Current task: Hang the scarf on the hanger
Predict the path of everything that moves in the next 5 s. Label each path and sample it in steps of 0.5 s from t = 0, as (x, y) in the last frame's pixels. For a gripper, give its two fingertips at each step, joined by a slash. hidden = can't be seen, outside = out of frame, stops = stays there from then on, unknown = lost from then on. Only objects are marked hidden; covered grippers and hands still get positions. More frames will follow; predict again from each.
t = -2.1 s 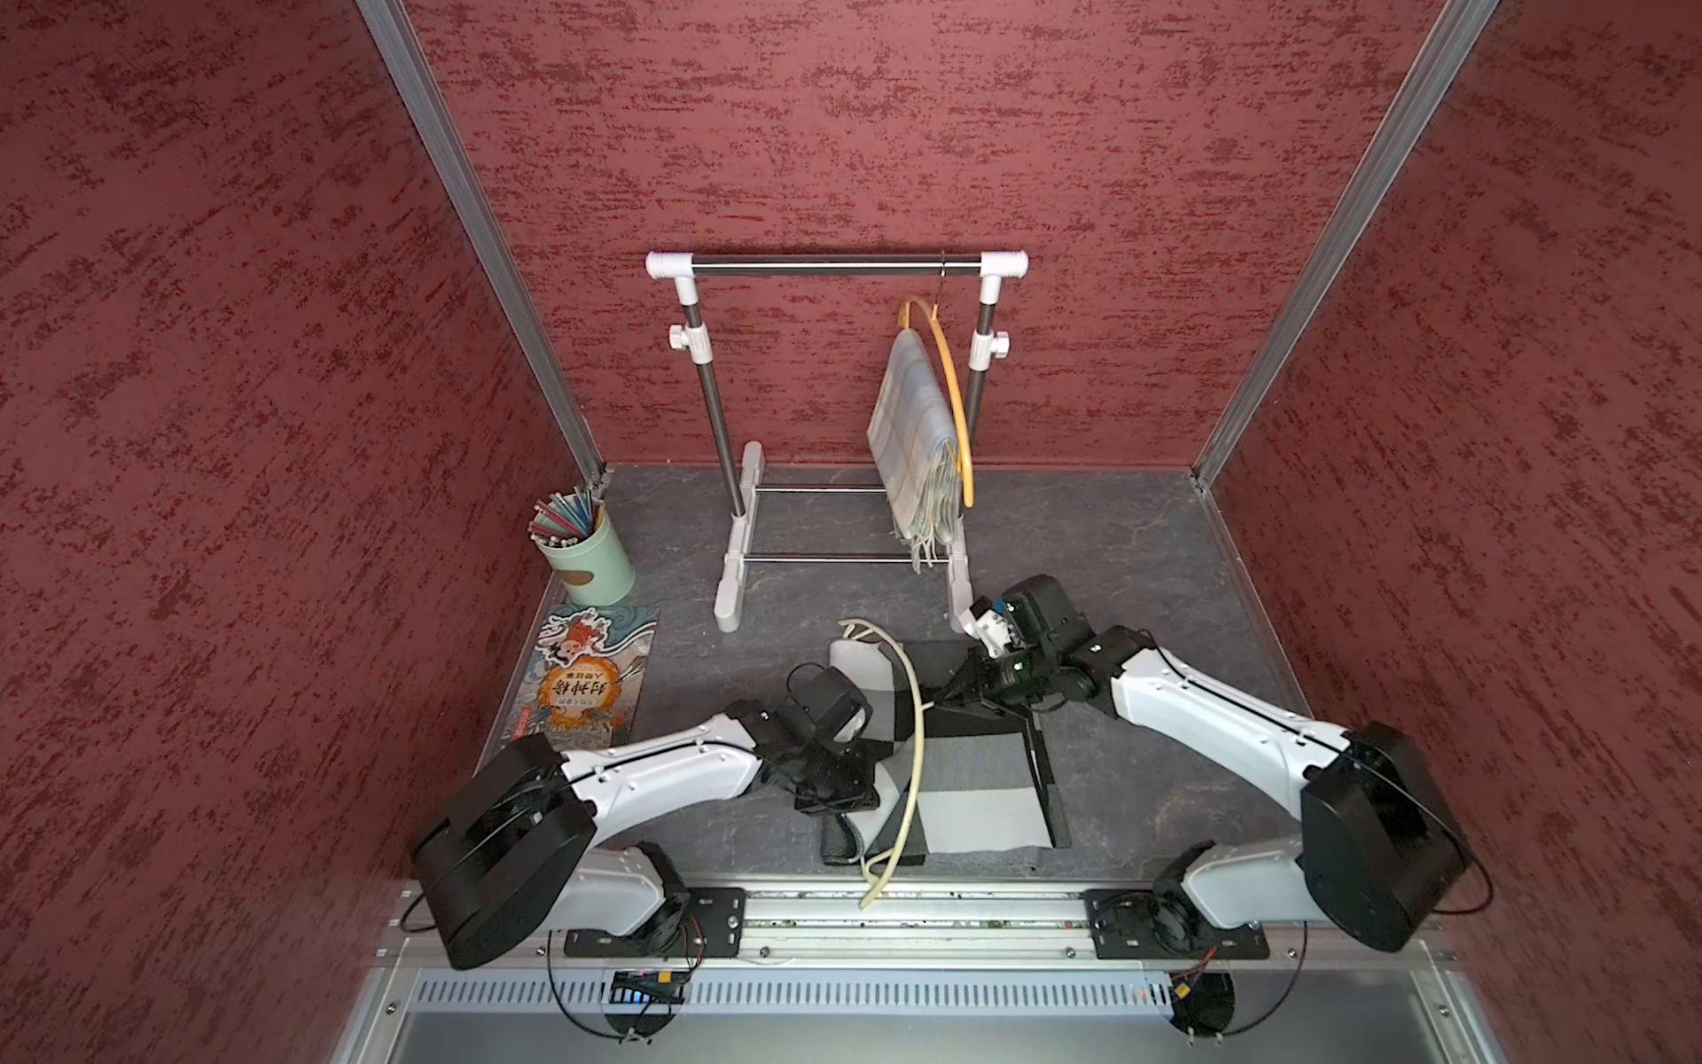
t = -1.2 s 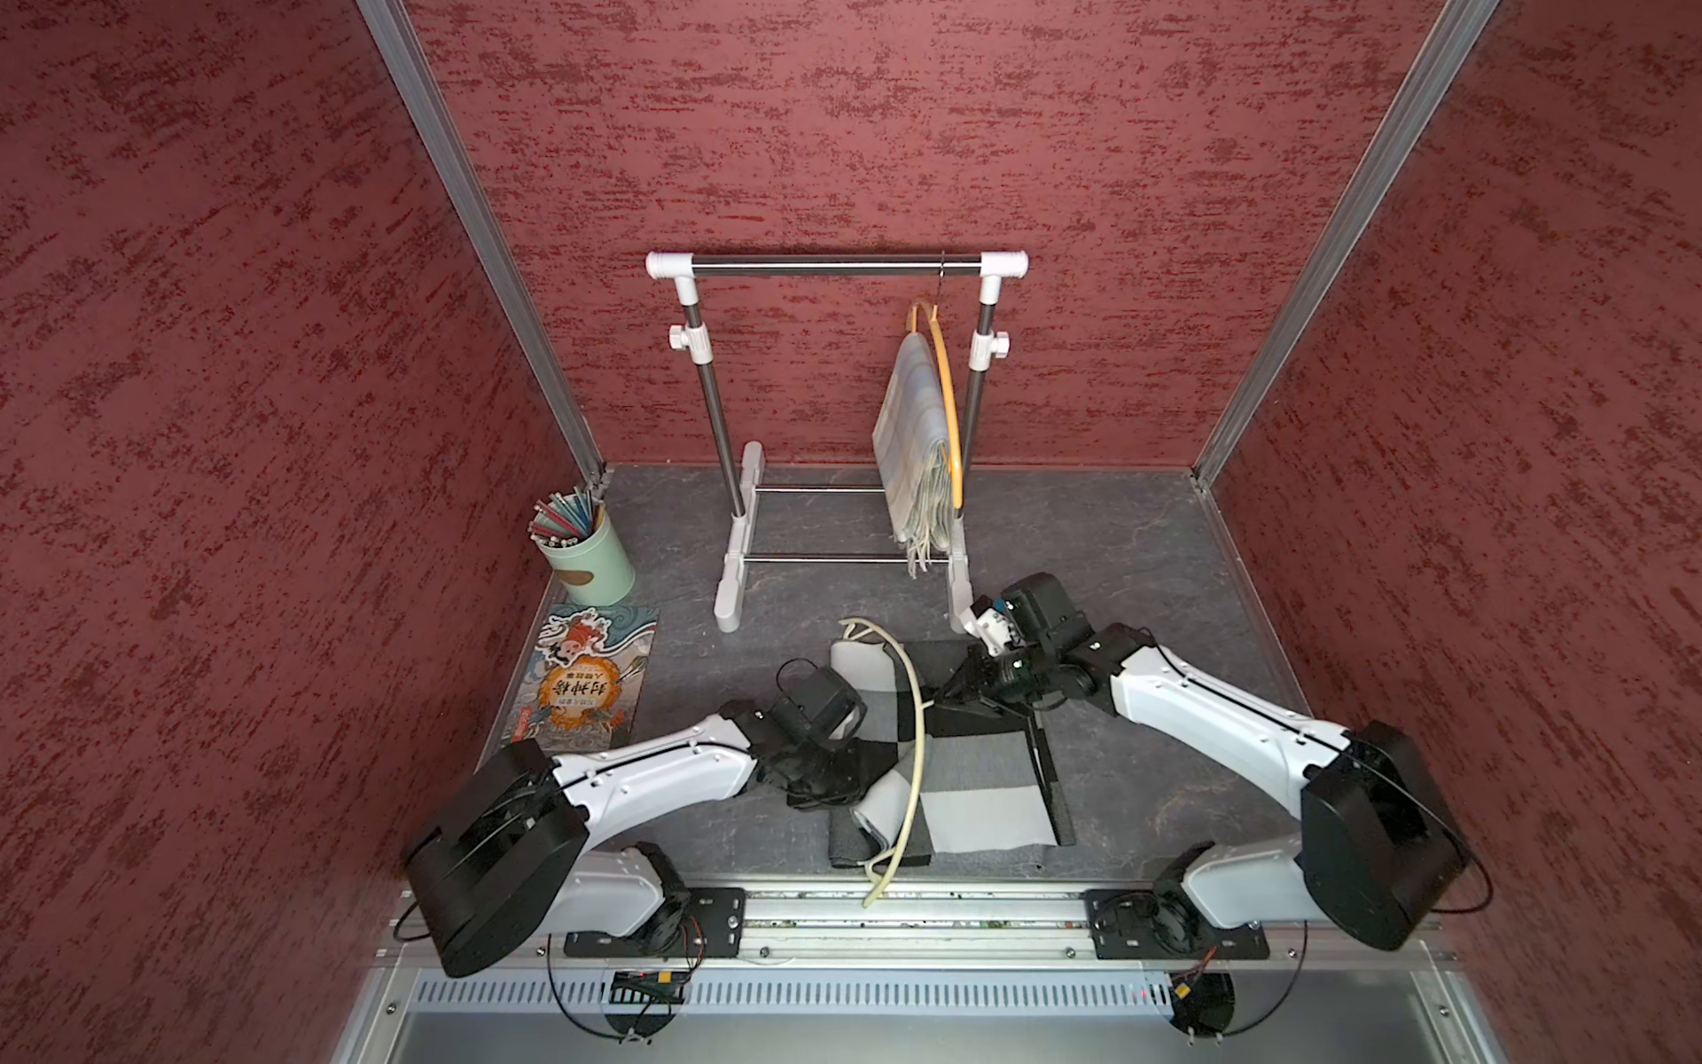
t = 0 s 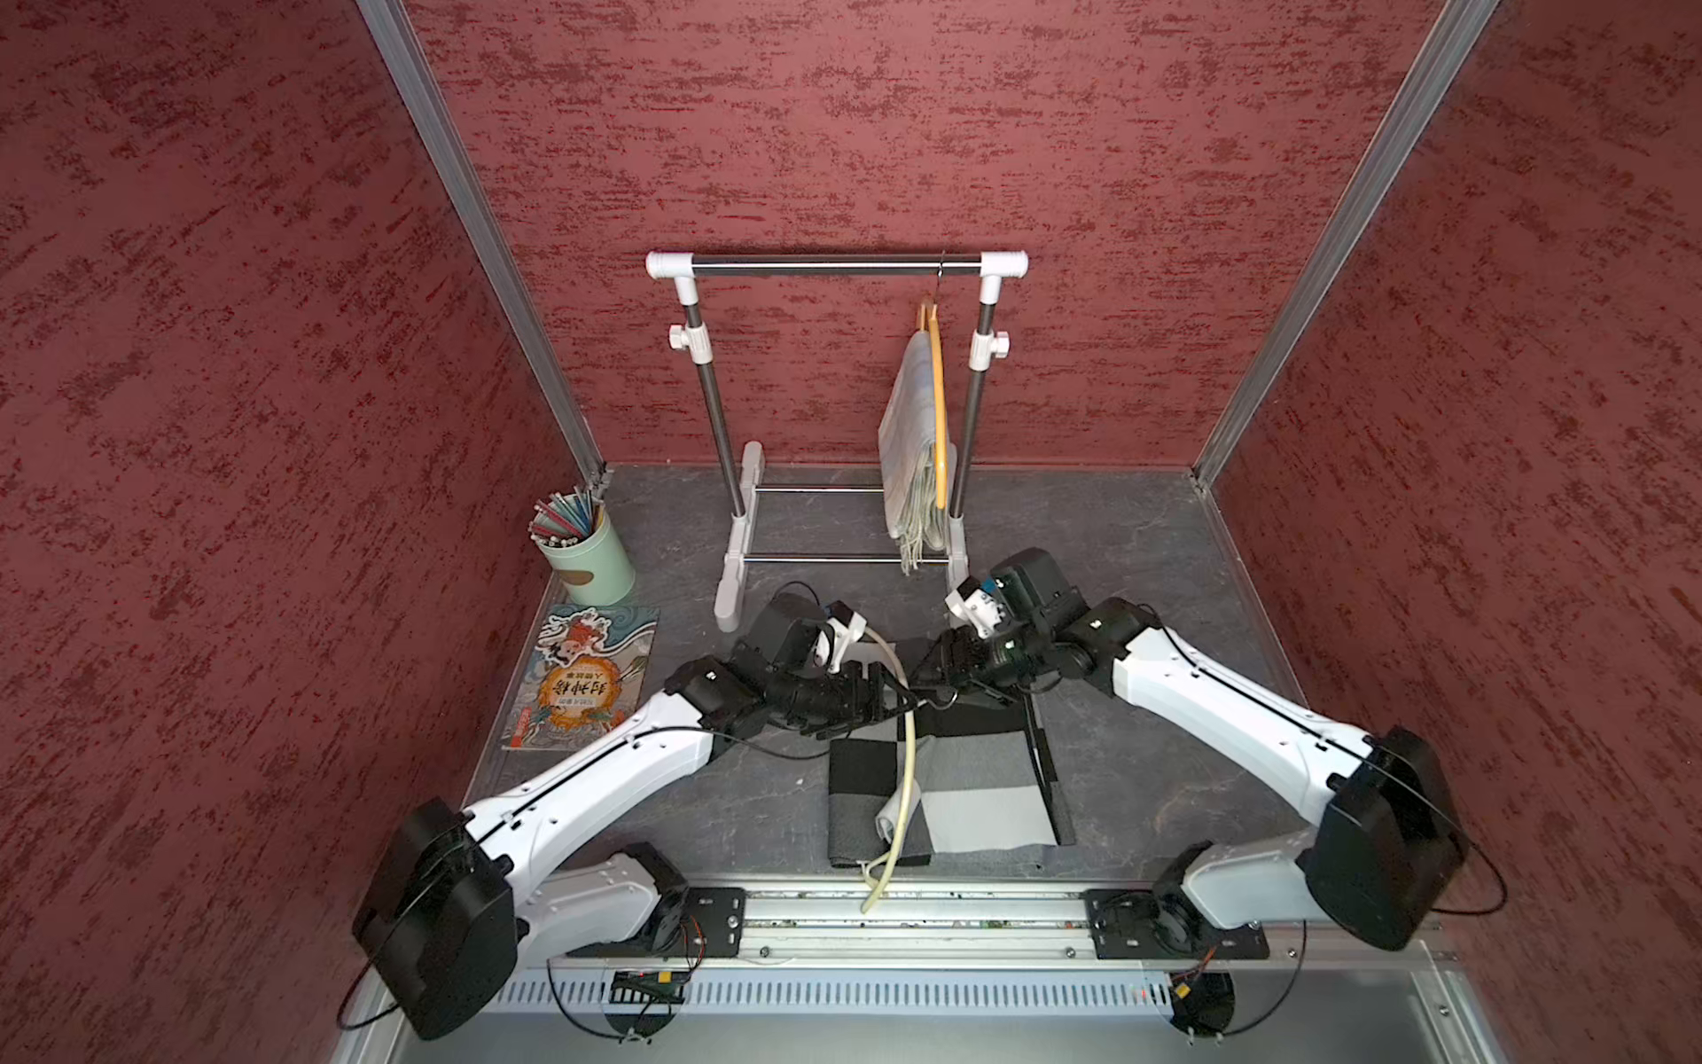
cream hanger: (896, 755) (867, 759) (835, 761) (824, 760) (822, 758) (811, 755) stops
robot's left gripper: (877, 717)/(915, 705) (869, 735)/(920, 742) (825, 733)/(850, 733) (833, 731)/(841, 731) (806, 737)/(851, 736) (795, 721)/(843, 719) (799, 705)/(828, 703) (794, 686)/(817, 685) (786, 675)/(818, 677) (793, 675)/(808, 676) (797, 680)/(799, 680)
robot's right gripper: (909, 683)/(937, 696) (859, 659)/(882, 686) (843, 662)/(874, 686) (920, 689)/(964, 706) (902, 716)/(940, 734) stops

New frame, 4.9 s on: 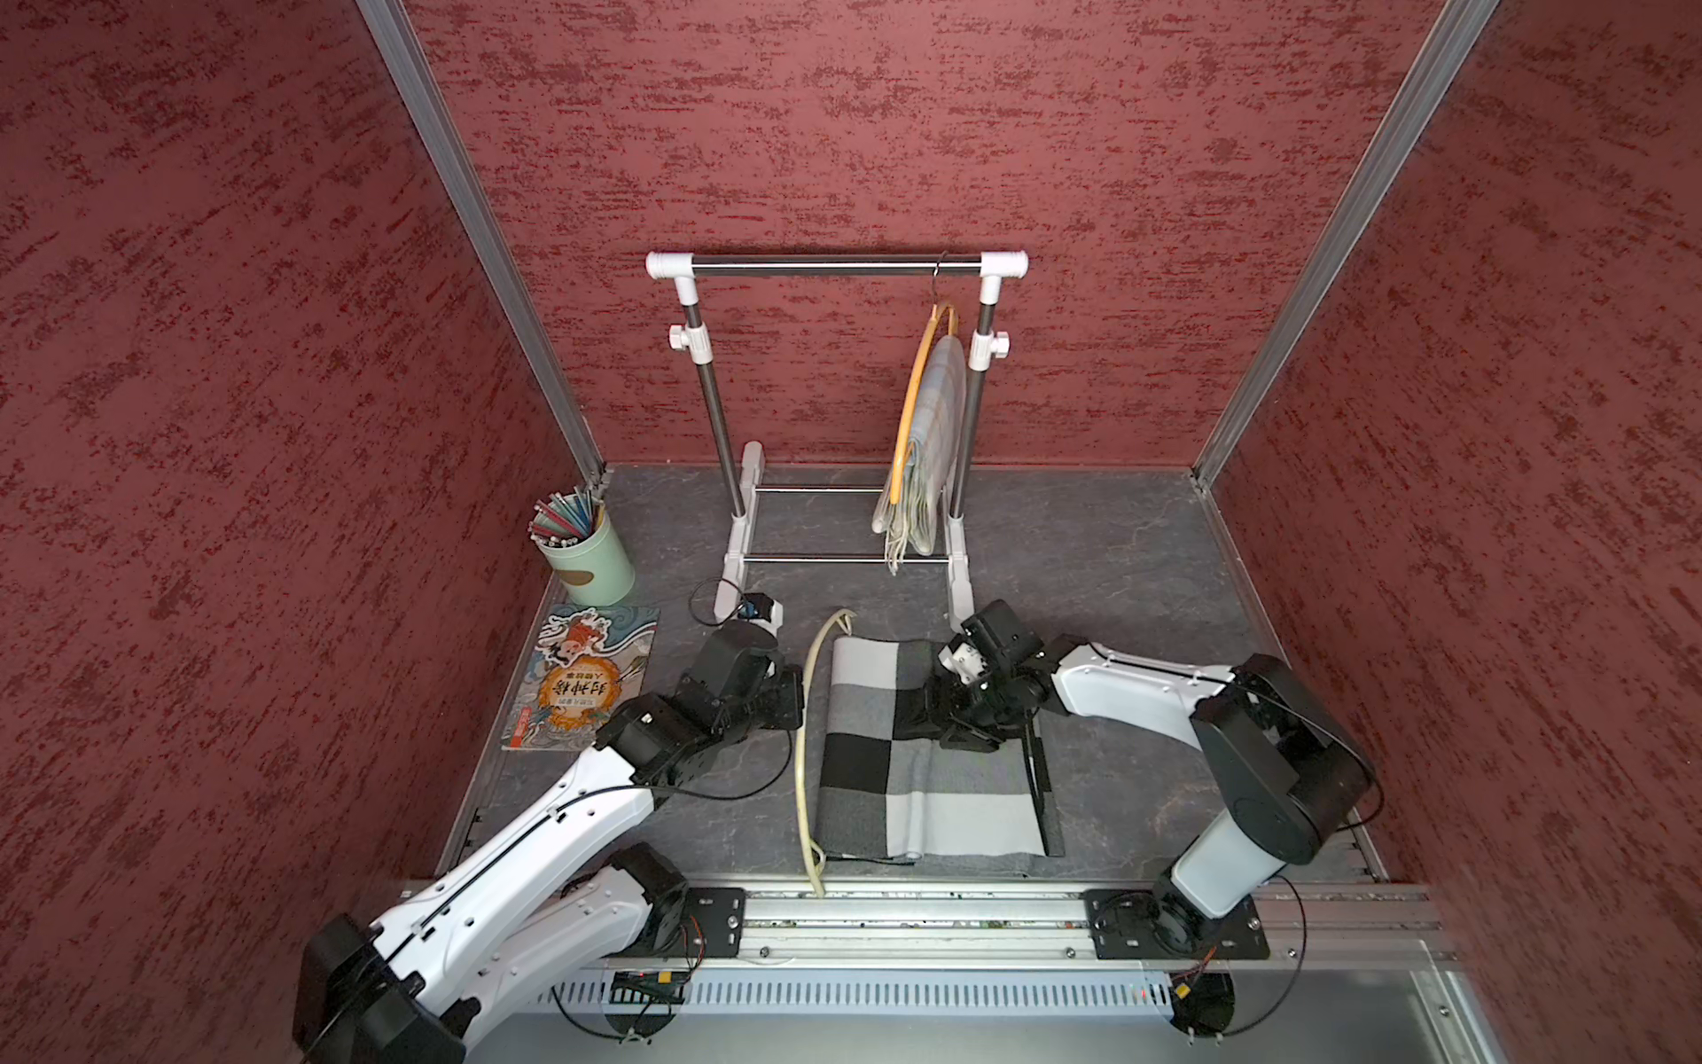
black and grey checkered scarf: (933, 750) (933, 750) (925, 746) (862, 694) (867, 705) (862, 716) (849, 723) (846, 705) (838, 724) (835, 729) (831, 702)
cream hanger: (811, 747) (811, 747) (805, 739) (779, 678) (779, 697) (782, 705) (772, 700) (761, 668) (758, 665) (766, 673) (770, 660)
robot's left gripper: (798, 680)/(799, 680) (796, 681)/(797, 681) (791, 678)/(793, 678) (749, 589)/(751, 589) (746, 601)/(748, 600) (756, 603)/(758, 603) (759, 594)/(761, 594) (749, 570)/(751, 570) (754, 563)/(756, 563) stops
robot's right gripper: (905, 727)/(941, 744) (905, 727)/(937, 742) (898, 729)/(900, 731) (897, 666)/(899, 668) (917, 705)/(918, 707) (913, 722)/(914, 724) (898, 729)/(899, 731) (905, 728)/(906, 730) (905, 758)/(907, 760) (883, 775)/(885, 776) (867, 763)/(880, 776)

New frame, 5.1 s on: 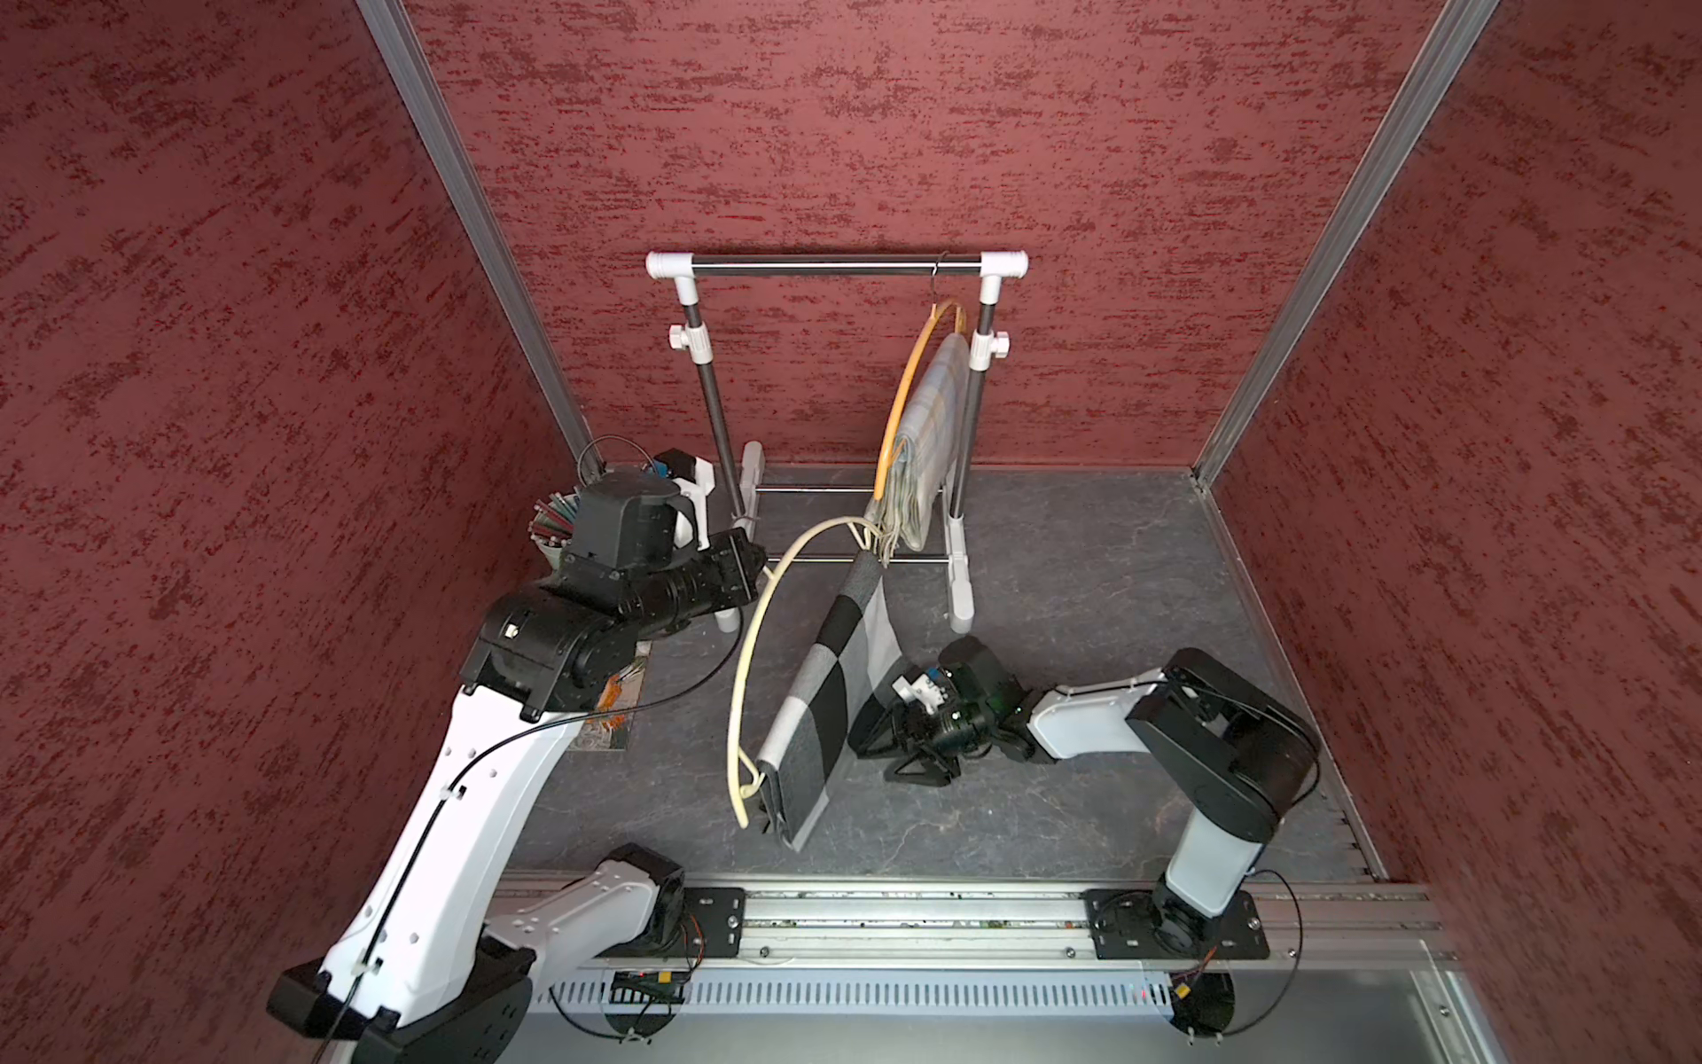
black and grey checkered scarf: (830, 697) (808, 673) (800, 673) (803, 684) (798, 689) (825, 647) (797, 549) (797, 527) (789, 522) (840, 497) (840, 498)
cream hanger: (771, 657) (758, 644) (753, 649) (753, 654) (758, 668) (793, 558) (775, 437) (799, 407) (801, 401) (831, 387) (850, 402)
robot's left gripper: (761, 554)/(763, 553) (745, 544)/(746, 543) (733, 548)/(734, 547) (730, 553)/(732, 552) (692, 550)/(759, 524) (553, 582)/(620, 580) (587, 598)/(658, 590) (645, 619)/(711, 609) (663, 623)/(727, 612) (660, 638)/(720, 623) (689, 616)/(751, 596)
robot's right gripper: (859, 753)/(885, 776) (921, 682)/(958, 688) (775, 719)/(812, 690) (690, 755)/(725, 732) (727, 748)/(733, 744) (764, 603)/(768, 603) (743, 439)/(744, 444) (779, 419)/(779, 423) (780, 413)/(779, 416) (805, 386)/(805, 389) (825, 403)/(830, 417)

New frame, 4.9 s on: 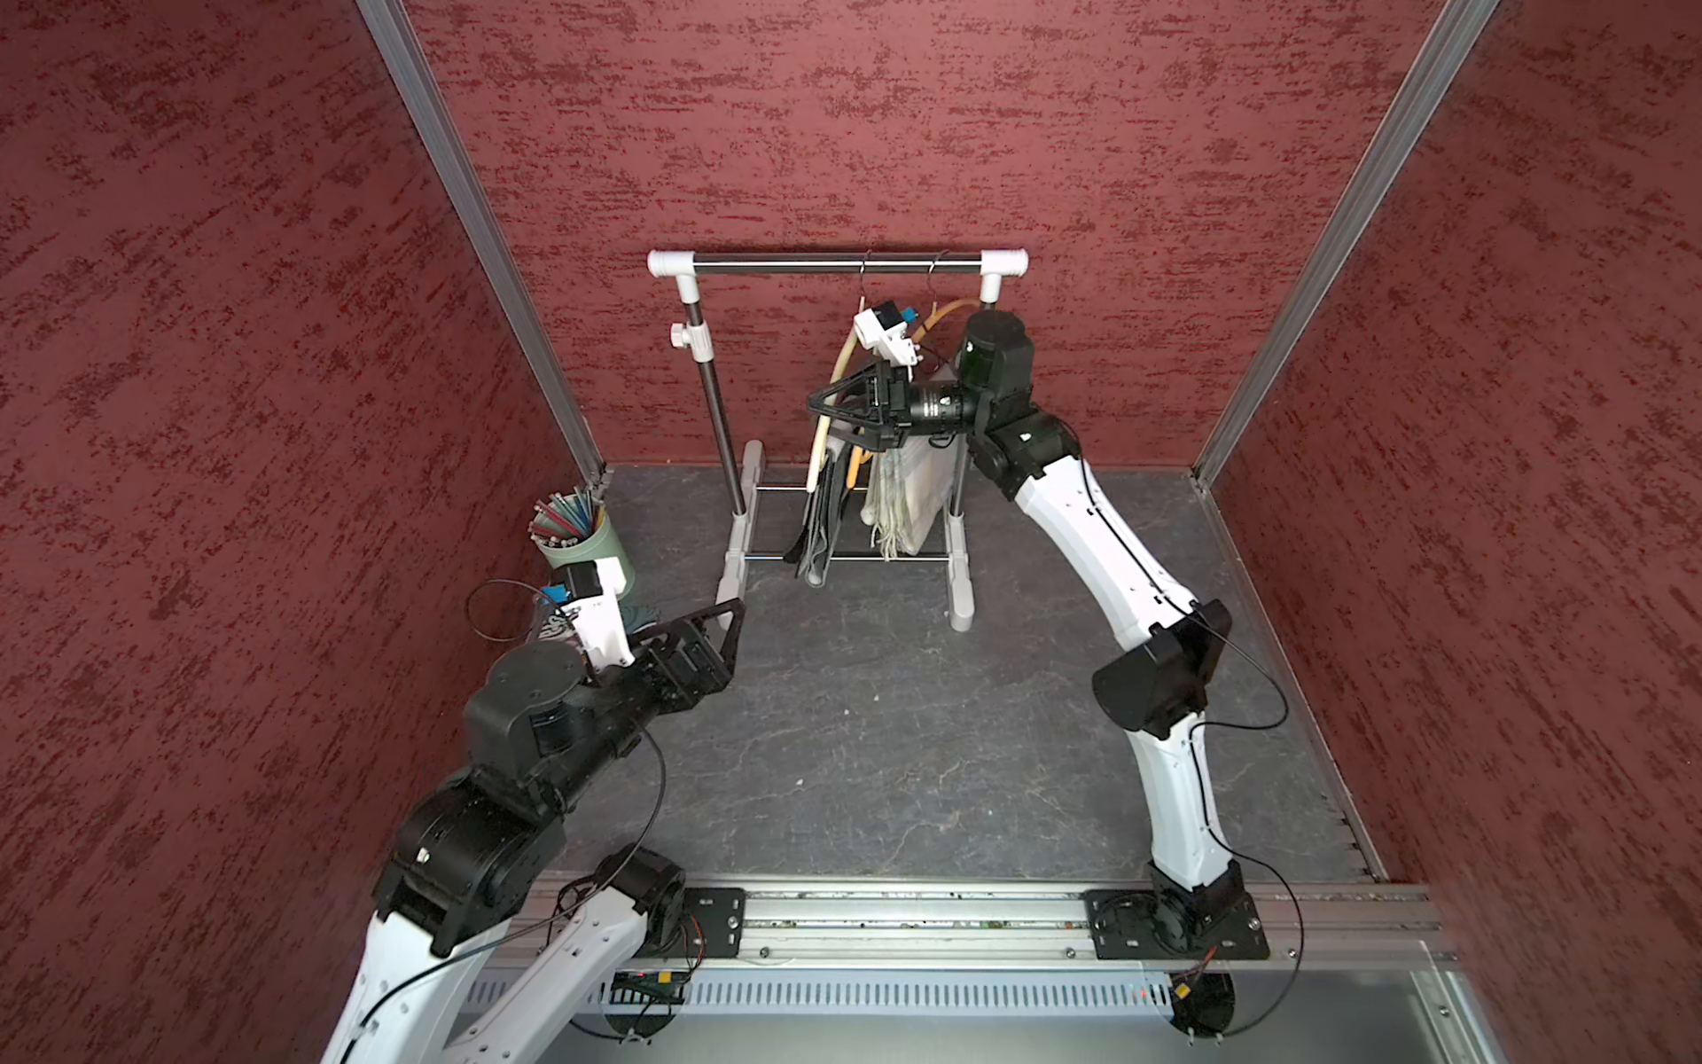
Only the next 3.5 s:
black and grey checkered scarf: (824, 492) (852, 493) (860, 483) (880, 493) (872, 488) (869, 494) (883, 492) (864, 489)
cream hanger: (840, 396) (870, 412) (892, 423) (914, 428) (906, 426) (903, 431) (907, 431) (888, 431)
orange hanger: (902, 380) (923, 390) (956, 404) (971, 425) (966, 431) stops
pale fringed scarf: (915, 447) (921, 461) (936, 476) (945, 491) (937, 485) (936, 492) (947, 492) (933, 489)
white and steel clothes rack: (840, 434) (844, 450) (850, 472) stops
robot's left gripper: (683, 622)/(743, 603) (700, 618)/(761, 596) (725, 626)/(782, 600) (732, 634)/(785, 605) (677, 642)/(740, 621) (646, 615)/(707, 600) (661, 595)/(723, 589) (662, 593)/(723, 587)
robot's right gripper: (813, 398)/(816, 417) (899, 508)/(919, 488) (936, 589)/(969, 552) (963, 663)/(994, 619) (1063, 646)/(1133, 645) (1116, 599)/(1180, 612) (1094, 593)/(1157, 601) (1094, 592)/(1157, 599)

